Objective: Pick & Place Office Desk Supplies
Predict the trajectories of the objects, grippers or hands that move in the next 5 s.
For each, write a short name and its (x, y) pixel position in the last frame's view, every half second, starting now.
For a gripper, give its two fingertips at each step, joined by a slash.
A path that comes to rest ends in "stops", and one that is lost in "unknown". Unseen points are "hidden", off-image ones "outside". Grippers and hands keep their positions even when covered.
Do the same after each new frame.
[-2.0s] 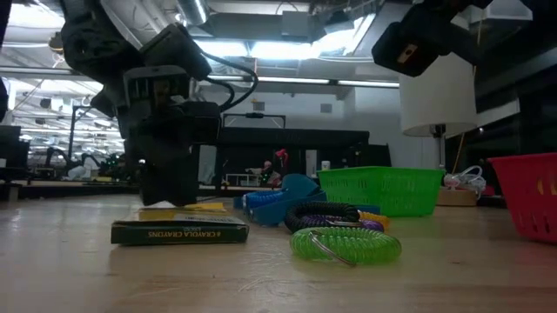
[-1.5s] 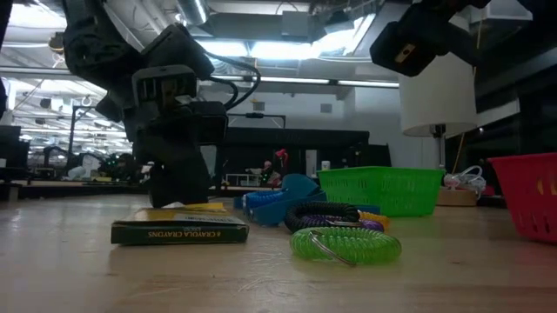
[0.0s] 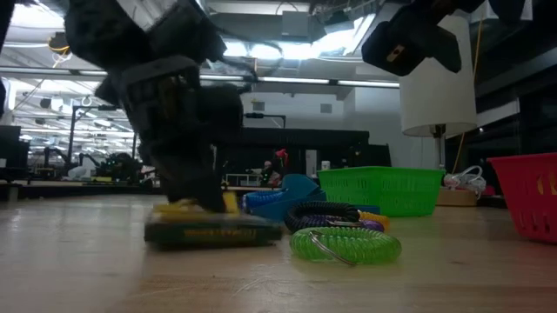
yellow and green crayon box: (211, 225) (253, 142) (261, 98) (267, 84) (279, 63) (277, 79) (317, 98) (397, 60) (493, 50) (542, 51) (551, 73)
robot's left gripper: (215, 201)/(215, 201) (239, 82)/(239, 82) (242, 53)/(242, 53) (239, 42)/(239, 42) (256, 7)/(256, 7) (250, 24)/(249, 23) (222, 27)/(221, 20) (175, 84)/(174, 82) (169, 88)/(161, 84) (160, 77)/(145, 70) (158, 76)/(142, 68)
robot's right gripper: (511, 20)/(455, 68) outside/(325, 21) (276, 13)/(269, 37) (267, 28)/(264, 49) (260, 35)/(259, 55) (260, 48)/(260, 51) (297, 93)/(298, 94) (374, 44)/(375, 46) (475, 9)/(479, 12) outside outside

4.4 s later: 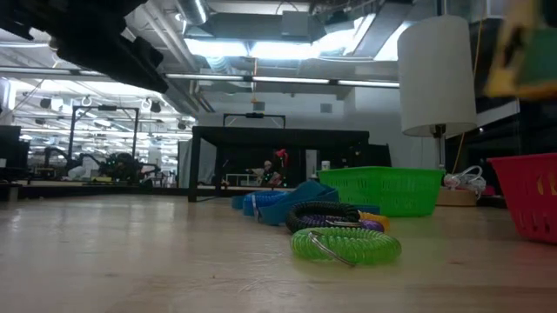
yellow and green crayon box: (540, 49) (550, 61) (553, 122) hidden hidden hidden hidden hidden hidden hidden hidden
robot's left gripper: (161, 81)/(147, 75) (157, 76)/(141, 69) (158, 71)/(141, 61) (157, 70)/(141, 61) (153, 69)/(135, 59) (159, 56)/(141, 46) (185, 72)/(175, 68) (203, 115)/(200, 119) (237, 135)/(237, 141) (242, 122)/(243, 126) (241, 110)/(242, 112)
robot's right gripper: outside outside outside outside outside (542, 8)/outside (364, 32)/(393, 42) (322, 85)/(348, 79) (292, 139)/(319, 129) (299, 90)/(324, 83) (316, 37)/(335, 36)

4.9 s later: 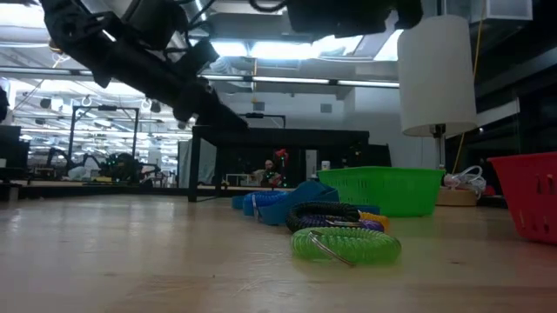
robot's left gripper: (241, 117)/(242, 119) (231, 99)/(232, 101) (226, 108)/(226, 109) (223, 113)/(222, 114) (216, 123)/(217, 126) (185, 160)/(184, 162) (191, 132)/(189, 134) (201, 79)/(199, 77) (181, 78)/(177, 75) (157, 88)/(153, 85) (154, 95)/(150, 91)
robot's right gripper: (315, 38)/(335, 37) (310, 59)/(329, 59) (203, 30)/(221, 35) (254, 29)/(270, 32) (272, 62)/(286, 64) (274, 78)/(289, 80) (246, 48)/(258, 59) (239, 32)/(250, 43) (250, 99)/(258, 107) (247, 122)/(255, 128) (236, 167)/(245, 169)

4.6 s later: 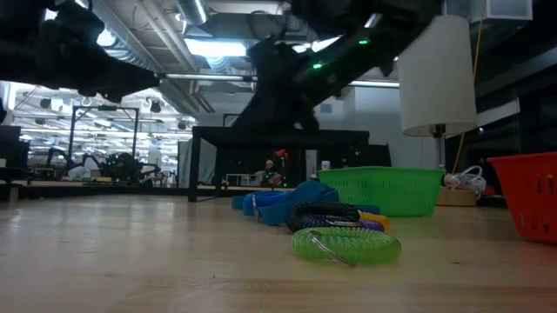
blue rubber band: (269, 203) (267, 203) (266, 203) (265, 203) (243, 158) (342, 113) (338, 162) (346, 128) (374, 150) (383, 186) (383, 203)
robot's right gripper: (234, 130)/(243, 136) (237, 171)/(246, 173) (241, 198)/(250, 199) (245, 201)/(246, 201) (216, 119)/(216, 119) (307, 88)/(307, 88) (354, 128)/(354, 128) (353, 89)/(353, 89) (369, 104)/(369, 104) (383, 138)/(385, 137) (374, 139)/(385, 135)

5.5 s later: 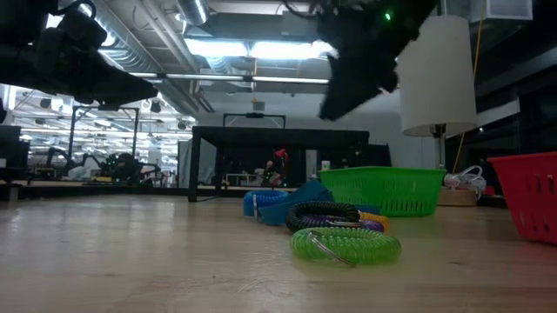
robot's left gripper: (153, 98)/(149, 95) (152, 100)/(148, 97) (152, 103)/(148, 100) (152, 106)/(148, 103) (151, 107)/(147, 104) (151, 106)/(147, 103) (151, 107)/(147, 104) (150, 107)/(145, 104) (150, 108)/(145, 105) (149, 111)/(144, 108) (148, 114)/(143, 111)
robot's right gripper: (322, 119)/(331, 121) (290, 108)/(298, 116) (268, 141)/(279, 148) (275, 168)/(286, 174) (241, 113)/(251, 125) (256, 160)/(263, 167) (301, 185)/(304, 186) (305, 185)/(307, 188) (280, 170)/(282, 174) (299, 184)/(300, 186) (308, 212)/(308, 211)

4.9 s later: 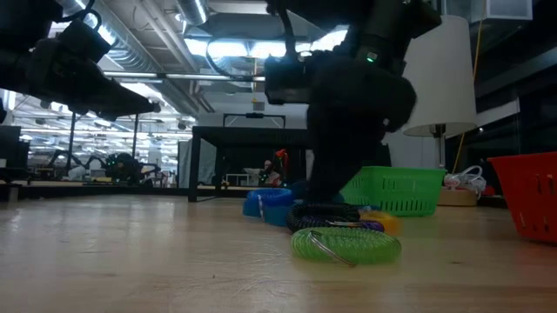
wide blue rubber band: (303, 206) (299, 206) (237, 158) (87, 214) (57, 225) stops
blue rubber band: (324, 210) (324, 210) (307, 207) (306, 209) (305, 210) (308, 209) (308, 209) (308, 209) (306, 203) (294, 176) (297, 142)
blue coil keychain: (268, 203) (268, 202) (218, 189) (162, 207) (151, 210) stops
robot's right gripper: (308, 212)/(308, 210) (304, 209)/(304, 209) (182, 93)/(188, 100) (195, 112)/(204, 119) (242, 180)/(255, 183) (243, 211)/(255, 213) (248, 166)/(261, 163) (263, 195)/(275, 193) (270, 214)/(282, 211) (275, 197)/(275, 197) (330, 103)/(330, 103)

